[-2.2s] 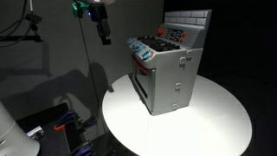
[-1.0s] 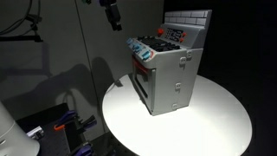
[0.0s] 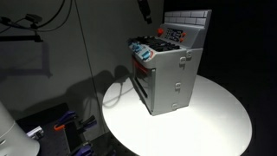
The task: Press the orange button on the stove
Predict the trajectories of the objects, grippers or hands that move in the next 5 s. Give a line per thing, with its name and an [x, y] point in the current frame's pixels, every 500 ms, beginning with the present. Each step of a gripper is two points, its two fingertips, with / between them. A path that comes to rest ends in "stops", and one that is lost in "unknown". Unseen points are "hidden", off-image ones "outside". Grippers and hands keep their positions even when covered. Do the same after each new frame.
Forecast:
gripper: [150, 23]/[147, 21] [157, 24]/[155, 21] [157, 24]/[155, 22] [162, 25]/[163, 22] [167, 27]/[169, 24] [173, 36]/[176, 33] [175, 38]/[177, 35] [177, 34]/[179, 31] [180, 30]/[182, 28] [179, 31]/[182, 29] [179, 31]/[182, 31]

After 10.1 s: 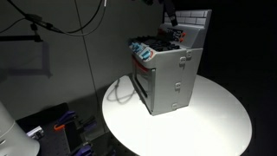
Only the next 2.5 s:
gripper: [175, 25]/[176, 25] [166, 22]/[167, 22] [152, 21]/[151, 21] [139, 20]/[136, 20] [129, 16]/[125, 17] [120, 9]/[117, 11]

